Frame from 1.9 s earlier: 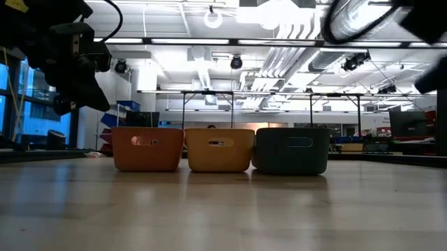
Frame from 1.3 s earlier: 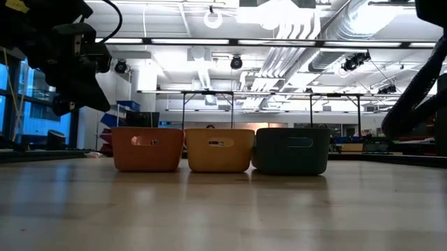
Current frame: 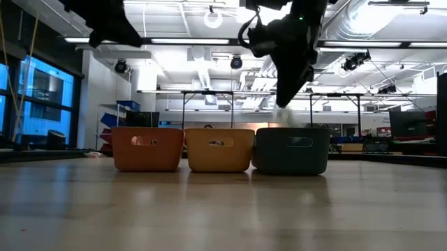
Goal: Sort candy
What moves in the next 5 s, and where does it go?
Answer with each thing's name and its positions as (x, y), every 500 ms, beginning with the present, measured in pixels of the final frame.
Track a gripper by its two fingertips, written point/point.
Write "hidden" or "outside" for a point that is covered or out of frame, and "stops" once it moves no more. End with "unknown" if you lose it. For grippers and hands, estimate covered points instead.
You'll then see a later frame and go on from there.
green wrapped candy: hidden hidden hidden hidden hidden hidden (259, 72) (287, 121) (300, 145) stops
robot's left gripper: (142, 45)/(143, 43) (150, 89)/(157, 87) (149, 135)/(156, 136) (142, 154)/(148, 159) (142, 158)/(142, 158) (165, 116)/(165, 116) (239, 83)/(239, 83) (267, 116)/(270, 114) (173, 105)/(180, 106) (106, 134)/(120, 134) (106, 139)/(120, 139)
robot's right gripper: (281, 106)/(282, 108) (262, 92)/(270, 100) (235, 42)/(243, 57) (230, 40)/(241, 54) (225, 36)/(235, 50) (249, 24)/(256, 35) (284, 7)/(292, 16) (285, 18)/(293, 27) (285, 19)/(293, 27) (279, 18)/(288, 27) (279, 18)/(288, 27)

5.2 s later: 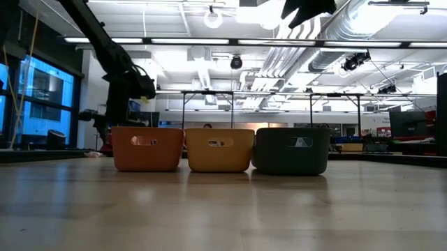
pink wrapped candy: (94, 154) hidden hidden hidden hidden (211, 90) (292, 91) (293, 144) stops
robot's left gripper: (108, 145)/(120, 146) (94, 134)/(100, 139) (88, 146)/(93, 151) (103, 160)/(107, 161) (131, 140)/(131, 140) (205, 82)/(205, 82) (290, 84)/(293, 80) (234, 75)/(240, 66) (152, 79)/(152, 77) (121, 94)/(121, 94) (120, 86)/(120, 86)
robot's right gripper: (281, 20)/(289, 28) (285, 28)/(290, 34) (284, 27)/(290, 34) (279, 32)/(289, 39) (280, 33)/(288, 39) (293, 18)/(299, 26) (297, 5)/(301, 17) (303, 9)/(308, 20) (324, 32)/(331, 36) (376, 49)/(376, 49) (313, 84)/(313, 84)

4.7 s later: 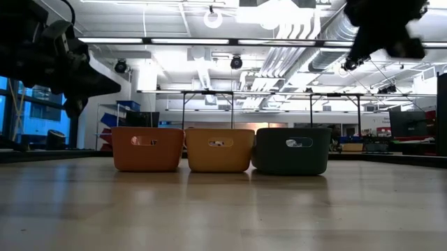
brown wrapped candy: hidden hidden hidden hidden hidden hidden (368, 89) (285, 95) hidden hidden hidden
robot's left gripper: (120, 90)/(120, 90) (122, 79)/(122, 79) (122, 82)/(122, 82) (122, 82)/(122, 82) (122, 83)/(122, 83) (122, 83)/(122, 83) (122, 83)/(122, 83) (121, 84)/(121, 84) (121, 84)/(121, 84) (120, 80)/(120, 80) (119, 60)/(119, 60)
robot's right gripper: (353, 60)/(353, 60) (326, 87)/(326, 87) outside outside outside outside outside (266, 79)/(266, 79) (209, 78)/(212, 83) (249, 81)/(250, 91) (305, 41)/(309, 53)

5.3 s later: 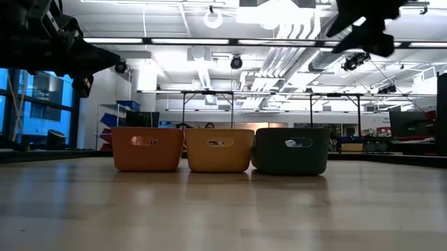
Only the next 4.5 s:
robot's left gripper: (120, 60)/(120, 60) (120, 60)/(120, 60) (120, 60)/(120, 60) (113, 57)/(113, 57) stops
robot's right gripper: (326, 38)/(331, 52) (317, 64)/(317, 64) (318, 69)/(318, 69) (334, 115)/(334, 115) (347, 88)/(347, 88) (348, 52)/(348, 52) (345, 64)/(345, 64) (345, 69)/(345, 69) stops

